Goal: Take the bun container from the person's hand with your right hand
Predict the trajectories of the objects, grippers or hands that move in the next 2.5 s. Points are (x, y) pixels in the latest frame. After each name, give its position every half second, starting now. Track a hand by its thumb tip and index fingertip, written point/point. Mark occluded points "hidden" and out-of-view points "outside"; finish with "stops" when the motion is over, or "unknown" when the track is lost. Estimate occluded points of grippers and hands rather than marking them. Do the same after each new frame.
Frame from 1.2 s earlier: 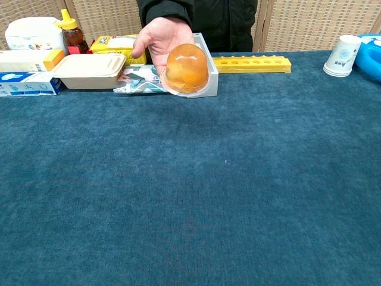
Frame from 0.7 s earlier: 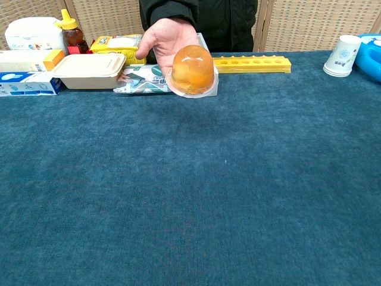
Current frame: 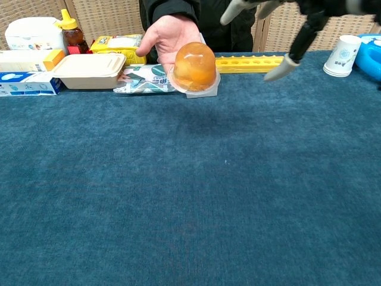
orange jelly cup container: (194, 68) (196, 67) (208, 58) (255, 39) (295, 91) (275, 129)
human hand: (139, 54)/(178, 86) (138, 53)/(180, 85) (140, 52)/(185, 84) (131, 51)/(180, 84) (127, 51)/(175, 87) (126, 53)/(174, 88)
robot hand: (266, 79)/(223, 23) (215, 84)/(187, 43) (208, 70)/(191, 40) (258, 50)/(239, 19) (301, 98)/(283, 72) (329, 109)/(301, 58)

